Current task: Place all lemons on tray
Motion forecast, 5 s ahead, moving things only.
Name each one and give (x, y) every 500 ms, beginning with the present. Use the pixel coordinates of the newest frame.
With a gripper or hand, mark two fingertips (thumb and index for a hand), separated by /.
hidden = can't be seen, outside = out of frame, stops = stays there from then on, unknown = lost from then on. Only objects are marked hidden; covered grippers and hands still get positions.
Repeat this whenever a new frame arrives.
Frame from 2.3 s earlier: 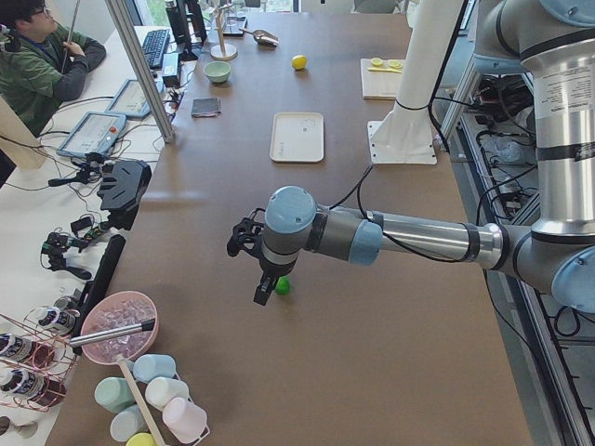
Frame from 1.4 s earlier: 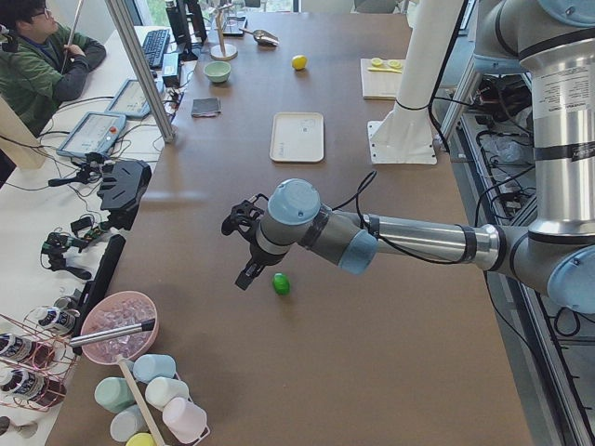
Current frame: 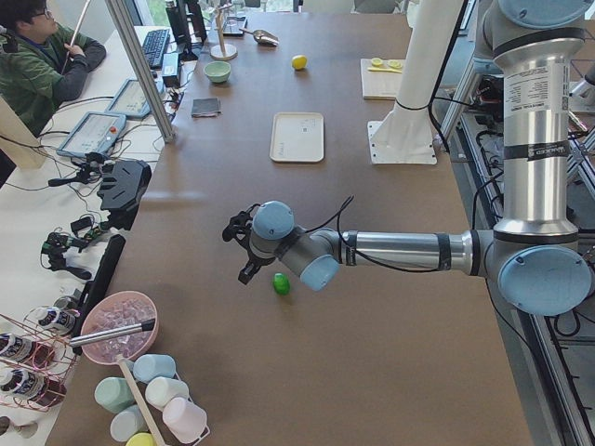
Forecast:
green lime: (281, 283) hidden (282, 285) hidden hidden hidden (289, 140) hidden hidden (290, 143) (290, 143)
robot's left gripper: (246, 278)/(265, 255) (268, 302)/(287, 282) (269, 298)/(289, 279) (271, 287)/(284, 276) (261, 249)/(270, 239) (260, 185)/(266, 175) (282, 147)/(286, 137) (287, 148)/(294, 129) (266, 173)/(276, 154) (251, 199)/(265, 178) (251, 200)/(265, 180)
robot's right gripper: (301, 8)/(298, 2) (300, 14)/(297, 7) (300, 14)/(297, 7) (300, 14)/(298, 7) (300, 15)/(298, 7) (300, 15)/(298, 7) (300, 15)/(298, 7) (298, 15)/(295, 7) (292, 24)/(288, 16) (292, 47)/(285, 40) (297, 61)/(291, 54)

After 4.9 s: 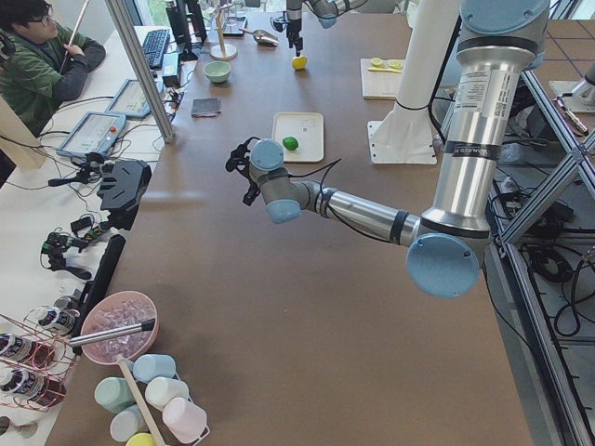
yellow lemon: (299, 62) (299, 62) (294, 66) (291, 77) (294, 107) (289, 118) stops
hand on the right: (65, 45)/(69, 49) (65, 45)/(69, 49) (66, 45)/(69, 49) (66, 44)/(70, 49) (65, 44)/(69, 48) (66, 43)/(70, 48) (70, 40)/(72, 46) (72, 41)/(76, 48) (73, 43)/(80, 51) (74, 48)/(81, 56) (73, 57)/(80, 63)
robot's left gripper: (251, 200)/(265, 180) (251, 200)/(265, 180) (250, 200)/(265, 180) (251, 200)/(265, 180) (251, 200)/(265, 180) (251, 200)/(265, 180) (247, 212)/(261, 191) (225, 254)/(243, 231) (229, 305)/(245, 275) (237, 329)/(252, 298) (263, 326)/(274, 293)
robot's right gripper: (296, 60)/(290, 52) (301, 69)/(295, 61) (298, 71)/(294, 65) (288, 84)/(287, 78) (289, 112)/(291, 106) (283, 114)/(286, 103) (273, 90)/(274, 79) (273, 53)/(270, 43) (291, 28)/(289, 19) (297, 14)/(297, 6) (303, 8)/outside

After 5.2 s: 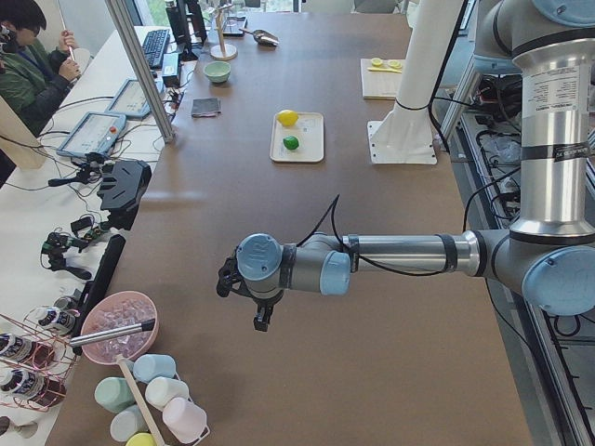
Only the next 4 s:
thin rod with green handle: (67, 33) (67, 33) (68, 33) (67, 33) (67, 33) (66, 32) (58, 28) (56, 18) (55, 9)
hand on the left: (65, 32)/(72, 33) (65, 33)/(72, 34) (67, 33)/(72, 34) (66, 33)/(72, 34) (65, 32)/(72, 33) (64, 31)/(71, 32) (56, 24)/(62, 26) (52, 12)/(58, 14) (48, 1)/(54, 3)
hand on the right: (73, 60)/(79, 66) (72, 60)/(78, 65) (73, 61)/(78, 66) (73, 62)/(79, 66) (73, 63)/(80, 67) (73, 63)/(80, 68) (65, 76)/(74, 77) (65, 52)/(73, 54) (64, 29)/(73, 33)
robot's left gripper: (266, 322)/(275, 289) (269, 320)/(277, 288) (268, 310)/(278, 278) stops

